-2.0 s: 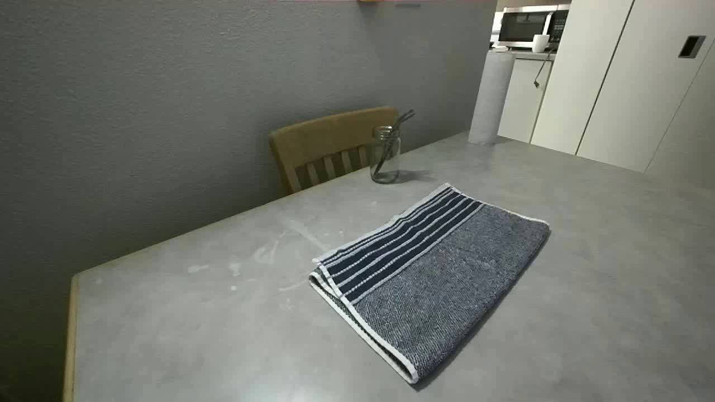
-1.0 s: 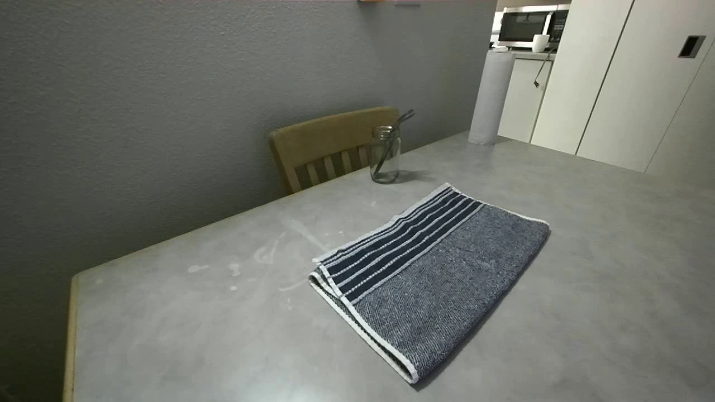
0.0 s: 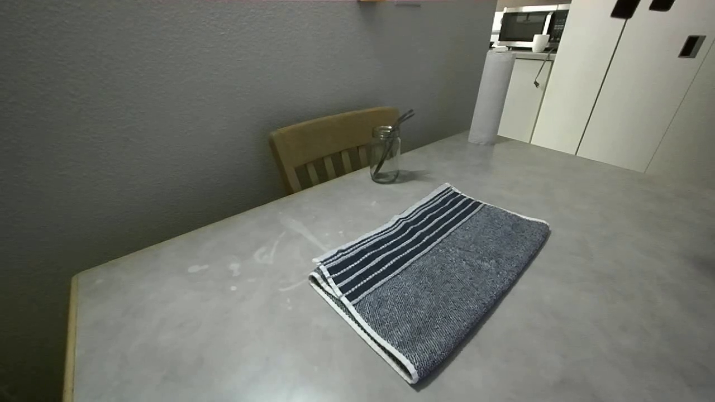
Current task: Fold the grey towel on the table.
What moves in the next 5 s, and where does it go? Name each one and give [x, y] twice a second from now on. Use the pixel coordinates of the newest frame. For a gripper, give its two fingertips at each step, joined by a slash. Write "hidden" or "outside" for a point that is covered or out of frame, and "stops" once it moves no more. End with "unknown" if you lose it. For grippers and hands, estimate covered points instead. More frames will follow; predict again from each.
gripper: [654, 9]/[621, 17] [643, 27]/[610, 36] [626, 21]/[594, 29] [569, 75]/[541, 82] [548, 101]/[522, 107] [542, 103]/[516, 109] [518, 130]/[490, 133] [508, 141]/[481, 145] [508, 141]/[481, 145] [501, 145]/[472, 148] [480, 173]/[447, 173]

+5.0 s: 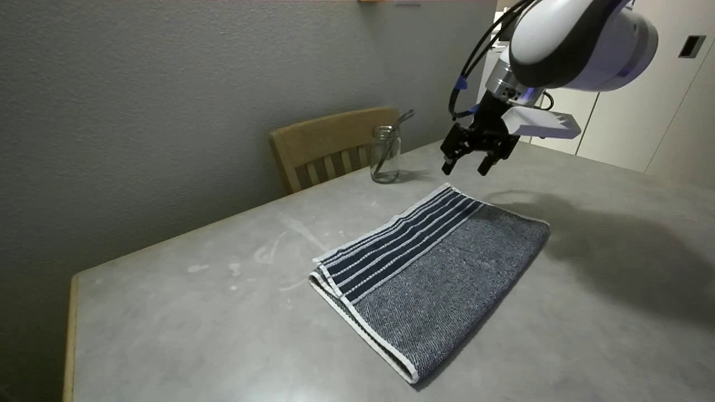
gripper: [480, 173]/[447, 173] [477, 172]/[452, 175] [478, 175]/[455, 181] [482, 196]/[472, 207] [499, 193]/[492, 210] [491, 198]/[479, 209] [498, 199]/[483, 205] [488, 201]/[472, 200] [480, 201]/[464, 199] [475, 203]/[460, 200] [473, 203]/[461, 201]

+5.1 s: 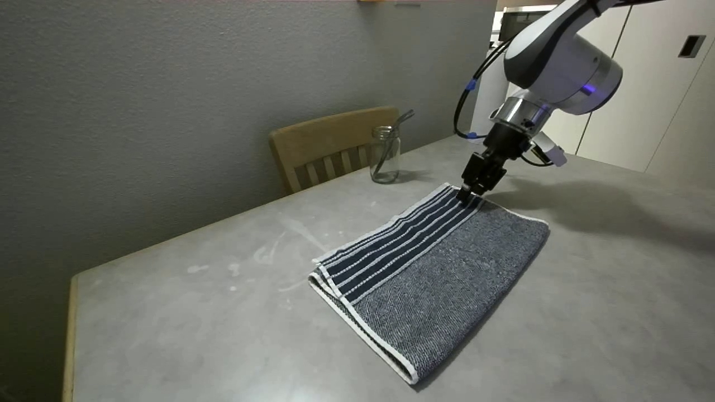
grey striped towel: [431, 275] [432, 272] [435, 265] [440, 255] [434, 253] [428, 254] [422, 256] [420, 258] [417, 261] stops
gripper: [471, 204]/[462, 202] [467, 208]/[465, 207] [472, 195]/[470, 195] [472, 181]/[470, 181] [452, 168]/[450, 168] [434, 170]/[432, 170] [424, 173]/[422, 173] [419, 178]/[417, 178] [408, 187]/[407, 188] stops

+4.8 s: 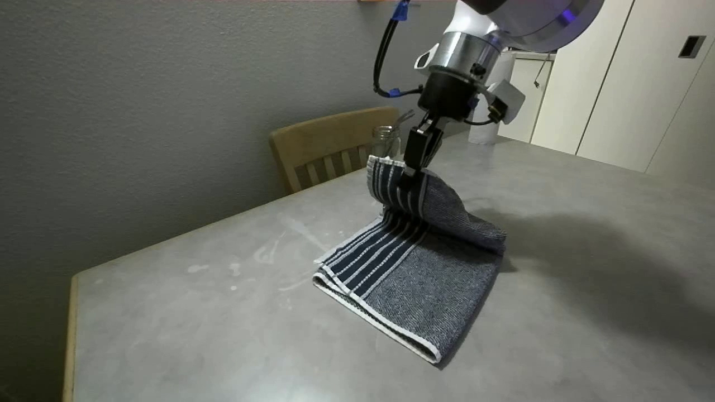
grey striped towel: [416, 262] [415, 263] [410, 266] [406, 271] [403, 275] [398, 280] [388, 283] [388, 285] [390, 288] [387, 292] [380, 298]
gripper: [406, 189]/[405, 189] [406, 189]/[404, 189] [387, 194]/[385, 194] [386, 201]/[384, 202] [382, 232]/[380, 232] [362, 246]/[360, 247] [351, 246]/[347, 247] [376, 242]/[373, 244] [360, 247]/[356, 249] [349, 260]/[345, 262] [341, 267]/[330, 272]

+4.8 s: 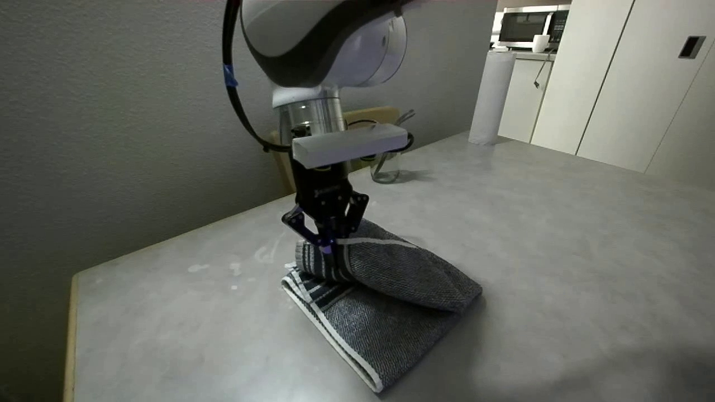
gripper: [341, 264]/[337, 266] [342, 265]/[315, 277] [350, 232]/[302, 250] [350, 226]/[327, 233] [346, 229]/[346, 229] [341, 236]/[340, 236] [341, 236]/[340, 236] [332, 248]/[332, 248] [339, 268]/[338, 268] [349, 275]/[349, 275] [353, 287]/[352, 287]

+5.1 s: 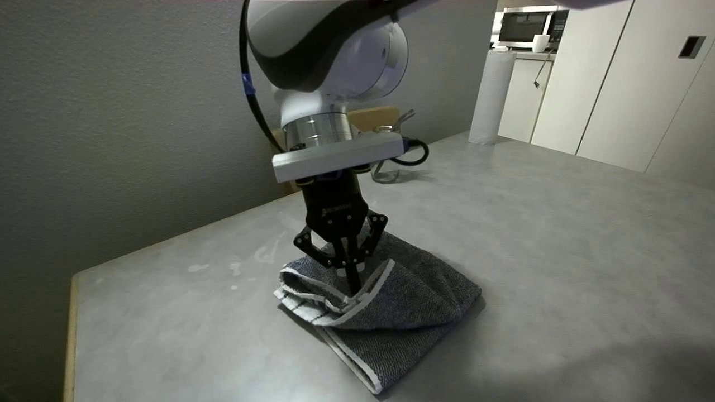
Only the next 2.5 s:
gripper: [356, 292]/[356, 292] [355, 327]/[354, 327] [345, 334]/[344, 334] [354, 279]/[353, 279] [379, 227]/[379, 227] [383, 216]/[383, 216]

